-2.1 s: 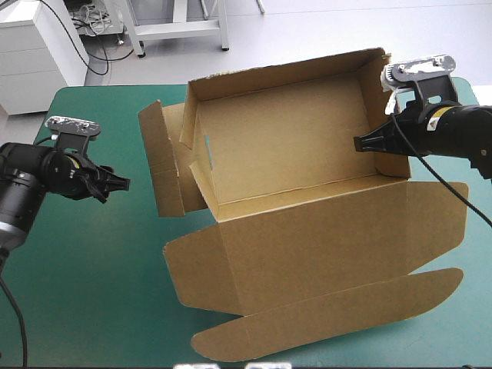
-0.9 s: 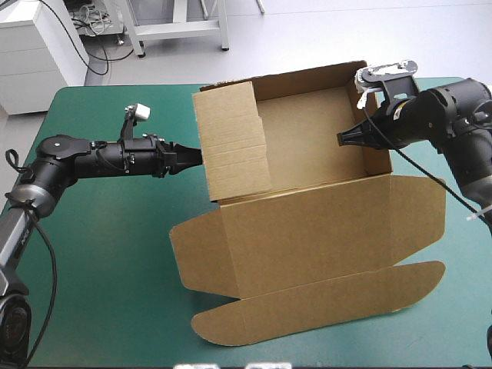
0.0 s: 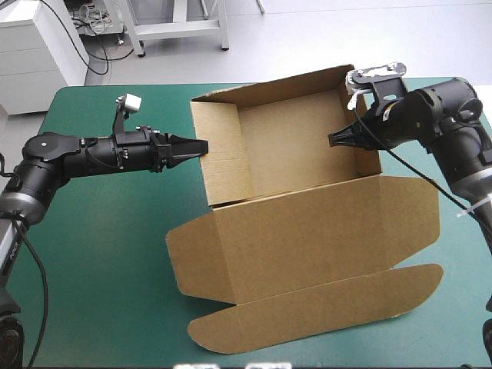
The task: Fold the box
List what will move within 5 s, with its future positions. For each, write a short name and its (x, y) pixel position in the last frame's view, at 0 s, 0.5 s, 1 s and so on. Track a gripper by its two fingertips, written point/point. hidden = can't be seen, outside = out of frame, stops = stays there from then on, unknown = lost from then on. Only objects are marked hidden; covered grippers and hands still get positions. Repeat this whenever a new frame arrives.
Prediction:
brown cardboard box: (301, 211) (277, 216) (264, 227) (268, 243) (270, 247) (270, 247) (274, 243) (276, 240) stops
left gripper: (208, 145)/(208, 150) (193, 152)/(198, 157) (178, 157)/(184, 160) (185, 167)/(190, 168) (192, 170)/(198, 171) (193, 169)/(198, 170) (191, 171)/(205, 174) (185, 160)/(207, 166) (124, 102)/(159, 114) (64, 161)/(99, 177) (68, 273)/(81, 281)
right gripper: (351, 134)/(358, 132) (324, 138)/(331, 137) (311, 148)/(318, 147) (311, 158)/(317, 157) (314, 163)/(320, 162) (314, 164)/(321, 163) (311, 162)/(324, 160) (307, 151)/(330, 147) (323, 128)/(351, 122) (327, 123)/(357, 117) (312, 139)/(339, 134)

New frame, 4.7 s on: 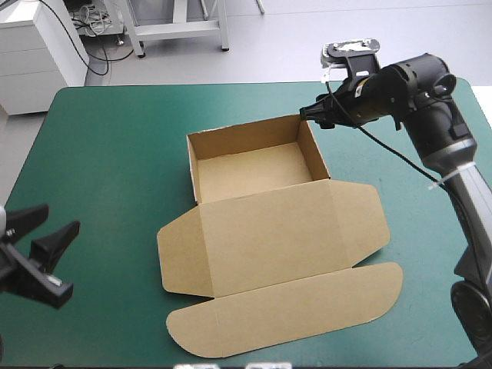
brown cardboard box: (276, 239) (276, 239) (276, 239) (305, 219) (376, 198) (420, 192) (432, 192) stops
left gripper: (47, 208)/(78, 224) (79, 307)/(84, 310) (92, 313)/(98, 317) (97, 313)/(102, 317) (99, 311)/(104, 315) (98, 310)/(104, 314) (98, 310)/(104, 314) (98, 310)/(104, 313) (97, 309)/(102, 312) (97, 308)/(103, 311) (101, 306)/(107, 310)
right gripper: (324, 125)/(354, 119) (306, 147)/(330, 142) (305, 162)/(326, 156) (345, 148)/(351, 147) (437, 144)/(442, 145) (488, 154)/(490, 156) (490, 165)/(490, 167) (490, 146)/(490, 154) outside (371, 135)/(410, 124) (391, 227)/(432, 215)

